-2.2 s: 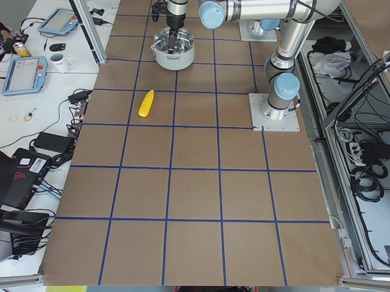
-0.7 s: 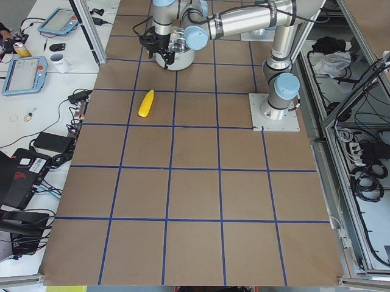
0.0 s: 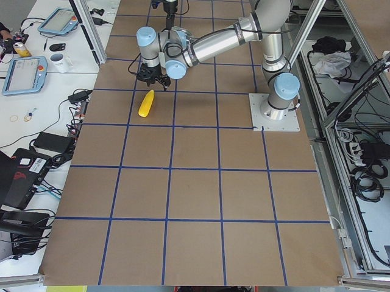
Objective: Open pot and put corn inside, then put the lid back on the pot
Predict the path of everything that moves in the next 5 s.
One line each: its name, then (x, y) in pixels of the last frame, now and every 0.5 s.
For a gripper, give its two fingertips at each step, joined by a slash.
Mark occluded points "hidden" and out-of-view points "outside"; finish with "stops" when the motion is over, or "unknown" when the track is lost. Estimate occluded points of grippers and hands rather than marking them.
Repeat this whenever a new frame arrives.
yellow corn cob: (146, 104) (146, 104) (146, 104) (147, 104) (147, 102) (144, 80) (148, 55) (155, 43) (163, 38) (167, 37) (169, 41)
glass pot lid: (173, 40) (173, 39) (173, 39) (172, 34) (170, 22) (173, 6) hidden hidden hidden hidden hidden
robot's left gripper: (165, 91)/(149, 87) (158, 100)/(143, 96) (155, 106)/(140, 102) (155, 108)/(141, 104) (150, 106)/(143, 104) (146, 88)/(138, 85) (150, 58)/(145, 56) (160, 39)/(155, 36) (167, 35)/(163, 32) (171, 41)/(166, 38) (173, 44)/(164, 39)
robot's right gripper: (170, 36)/(172, 28) (171, 39)/(174, 31) (172, 39)/(174, 33) (169, 33)/(170, 29) (170, 13)/(170, 8) outside outside stops

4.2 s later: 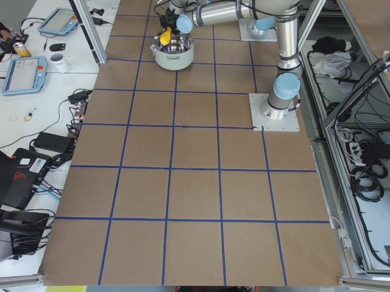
yellow corn cob: (166, 35) (168, 39) (170, 43) (172, 47) stops
robot's left gripper: (169, 37)/(164, 34) (172, 44)/(166, 40) (175, 43)/(162, 36) (175, 38)/(163, 29) (164, 44)/(156, 31) (159, 53)/(155, 39) (172, 56)/(169, 44) (178, 54)/(176, 42) (179, 51)/(177, 38) stops
robot's right gripper: outside outside outside outside (173, 2)/outside (169, 15)/(169, 10) (168, 29)/(169, 25) (169, 35)/(170, 31) (169, 37)/(169, 32) stops

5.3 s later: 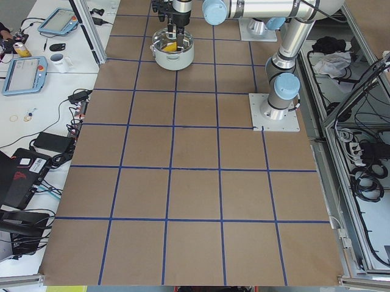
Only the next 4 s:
robot's right gripper: (171, 38)/(172, 34) (172, 38)/(173, 34) (172, 38)/(173, 34) (170, 36)/(172, 28) (172, 13)/(172, 5) outside outside stops

